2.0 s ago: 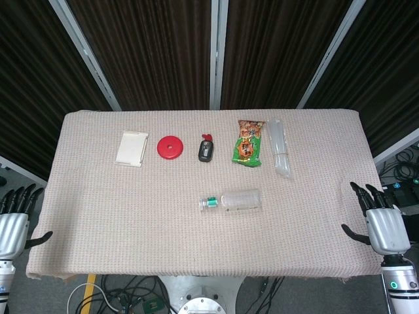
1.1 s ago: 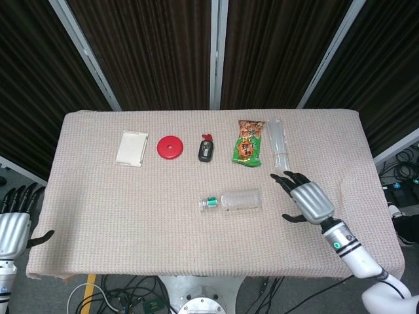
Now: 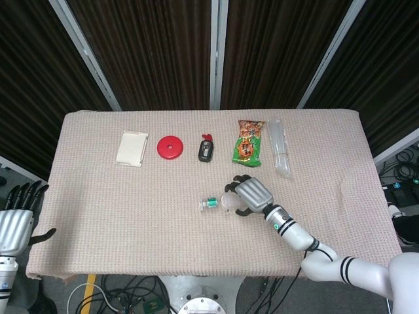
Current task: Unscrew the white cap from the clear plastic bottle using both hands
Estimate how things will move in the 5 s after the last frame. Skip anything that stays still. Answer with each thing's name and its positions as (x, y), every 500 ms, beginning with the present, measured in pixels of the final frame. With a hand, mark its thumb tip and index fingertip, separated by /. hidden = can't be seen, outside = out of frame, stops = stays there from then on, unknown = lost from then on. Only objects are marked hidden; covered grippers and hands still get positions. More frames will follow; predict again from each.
clear plastic bottle with green label: (232, 201) (221, 199) (199, 205) (192, 207) (190, 207) (189, 208) (187, 210) (189, 209) (186, 211) stops
white bottle cap: (202, 205) (193, 197) (168, 201) (159, 206) (157, 206) (156, 206) (154, 209) (155, 207) (153, 210) stops
left hand: (56, 229)/(49, 185) (83, 218)/(81, 174) (128, 213)/(137, 169) (149, 213)/(159, 169) (154, 214)/(164, 170) (155, 218)/(165, 173) (156, 218)/(166, 171) (153, 219)/(162, 173) (156, 219)/(164, 171) stops
right hand: (236, 211)/(225, 190) (227, 210)/(220, 188) (204, 217)/(196, 192) (197, 219)/(188, 194) (196, 219)/(187, 194) (194, 219)/(185, 195) (194, 222)/(184, 198) (194, 220)/(185, 196) (192, 223)/(183, 199) stops

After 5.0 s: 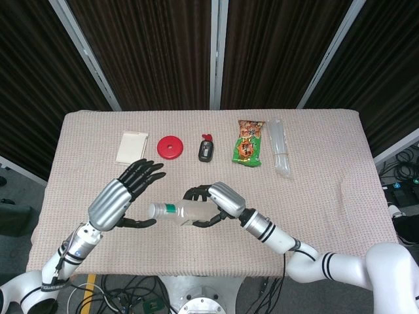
clear plastic bottle with green label: (186, 211) (186, 213) (187, 211) (187, 212) (189, 210) (189, 210) (189, 210) (189, 210) (189, 209) (191, 208) (210, 198)
white bottle cap: (153, 211) (152, 212) (154, 211) (154, 211) (156, 209) (155, 209) (155, 209) (155, 209) (154, 208) (152, 206) (135, 196)
left hand: (156, 221)/(166, 173) (156, 221)/(164, 173) (155, 221)/(163, 174) (156, 222)/(164, 175) (153, 224)/(164, 186) (153, 221)/(164, 197) (154, 218)/(163, 201) (155, 218)/(162, 203) (155, 217)/(162, 202) (153, 215)/(160, 201) (135, 205)/(141, 191)
right hand: (192, 223)/(183, 200) (192, 225)/(183, 201) (194, 223)/(185, 199) (194, 224)/(185, 200) (196, 222)/(187, 198) (195, 222)/(185, 198) (195, 222)/(186, 198) (195, 222)/(186, 198) (196, 221)/(186, 196) (197, 219)/(188, 195) (216, 210)/(208, 187)

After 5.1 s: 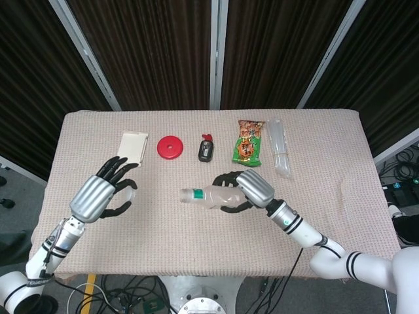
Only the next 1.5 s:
clear plastic bottle with green label: (215, 196) (230, 195) (231, 199) (234, 196)
white bottle cap: (130, 194) (136, 203) (141, 209) (141, 209)
left hand: (130, 203)/(136, 188) (133, 211)/(141, 197) (120, 209)/(126, 167) (64, 205)/(51, 164)
right hand: (221, 208)/(213, 185) (236, 206)/(229, 184) (237, 210)/(225, 184) (278, 201)/(274, 162)

